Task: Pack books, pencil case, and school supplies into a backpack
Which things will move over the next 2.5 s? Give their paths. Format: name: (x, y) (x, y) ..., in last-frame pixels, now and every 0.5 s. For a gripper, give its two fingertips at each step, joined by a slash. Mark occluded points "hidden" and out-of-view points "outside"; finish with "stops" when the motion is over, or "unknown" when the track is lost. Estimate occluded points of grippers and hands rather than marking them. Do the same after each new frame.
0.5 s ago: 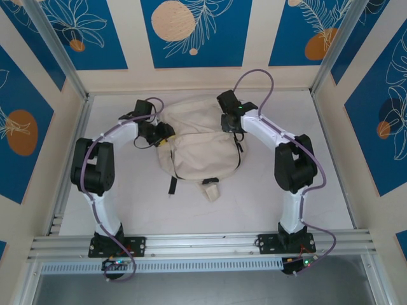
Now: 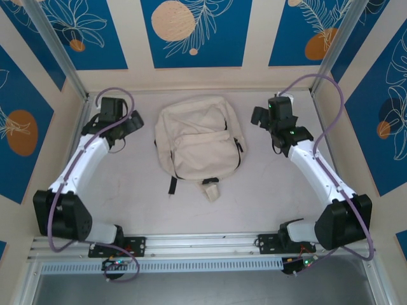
robot's left gripper: (114, 130)/(136, 119) (95, 153)/(118, 145) (107, 152)/(129, 150) (117, 145)/(139, 146) (121, 145)/(143, 146) (121, 144)/(143, 146)
robot's right gripper: (266, 110)/(290, 118) (279, 141)/(302, 148) (265, 142)/(288, 144) stops

